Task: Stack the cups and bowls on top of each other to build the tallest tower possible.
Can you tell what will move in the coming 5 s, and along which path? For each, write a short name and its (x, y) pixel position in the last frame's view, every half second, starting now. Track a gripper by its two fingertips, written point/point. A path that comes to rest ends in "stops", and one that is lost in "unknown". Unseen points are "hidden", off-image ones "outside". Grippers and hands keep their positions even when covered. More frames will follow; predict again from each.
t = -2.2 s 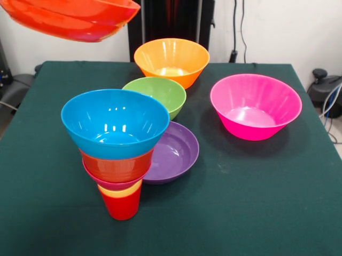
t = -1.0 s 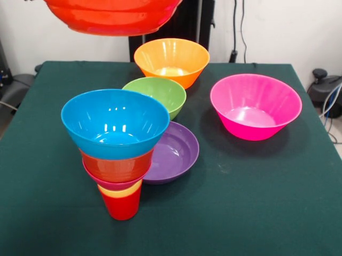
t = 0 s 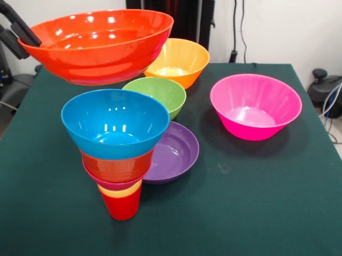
large red-orange bowl: (97, 46) (92, 43) (91, 41) (82, 47) (71, 54) (66, 56) (76, 54) (88, 52) (94, 50) (108, 53) (111, 61)
gripper: (33, 49)/(33, 49) (27, 48)/(27, 48) (28, 47)/(28, 47) (18, 52)/(18, 52) outside outside outside (6, 47)/(6, 47) (15, 48)/(15, 48) (31, 54)/(31, 54) (33, 61)/(33, 61)

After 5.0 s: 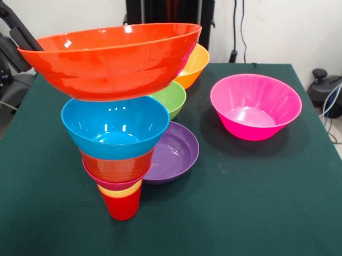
large red-orange bowl: (111, 61) (114, 74) (119, 87) (120, 96) (117, 100) (114, 97) (112, 94) (110, 95) (104, 93) (99, 93) (97, 92)
gripper: (33, 61)/(33, 61) (40, 77)/(40, 77) (49, 93)/(49, 93) (53, 103)/(53, 103) (50, 107)/(50, 107) (47, 103)/(47, 103) (48, 100)/(48, 100) (47, 100)/(47, 100) (41, 97)/(41, 97) (35, 95)/(35, 95) (34, 95)/(34, 95)

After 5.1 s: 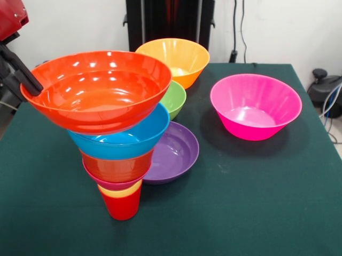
large red-orange bowl: (97, 92) (96, 86) (98, 78) (101, 76) (105, 76) (110, 77) (114, 77) (115, 78) (114, 84) stops
gripper: (34, 95)/(34, 95) (33, 90)/(33, 90) (31, 77)/(31, 77) (34, 76)/(34, 76) (40, 77)/(40, 77) (47, 79)/(47, 79) (51, 80)/(51, 80) (53, 81)/(53, 81) (52, 88)/(52, 88) stops

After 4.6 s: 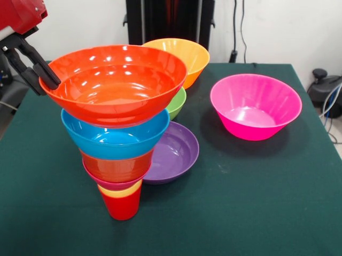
large red-orange bowl: (114, 85) (114, 85) (119, 122) stops
gripper: (52, 88)/(52, 88) (52, 88)/(52, 88) (65, 81)/(38, 96) (65, 81)/(38, 96) (65, 81)/(38, 96) (53, 65)/(25, 80) (53, 26)/(20, 37) (74, 14)/(39, 21) (83, 24)/(50, 28) (87, 36)/(55, 38) (116, 45)/(84, 45)

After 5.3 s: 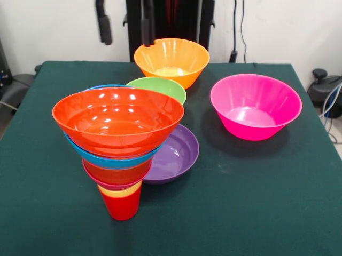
gripper: (145, 45)/(115, 43) (176, 38)/(147, 33) (168, 38)/(142, 29) (160, 46)/(136, 34) (169, 58)/(148, 44) (176, 68)/(158, 53) (178, 72)/(161, 57) (177, 76)/(161, 61) (186, 83)/(170, 67) (189, 88)/(174, 72) (197, 96)/(182, 81)

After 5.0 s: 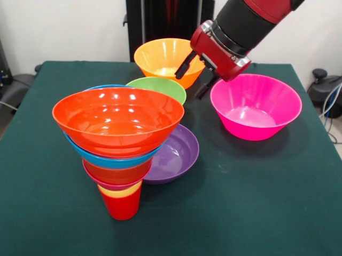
gripper: (197, 97)/(182, 82) (204, 99)/(189, 84) (202, 108)/(188, 93) (206, 122)/(191, 109) (211, 125)/(196, 112) (216, 127)/(201, 113) (213, 130)/(199, 116) (214, 132)/(200, 118) (214, 134)/(201, 120) (214, 137)/(201, 123) (221, 145)/(208, 130)

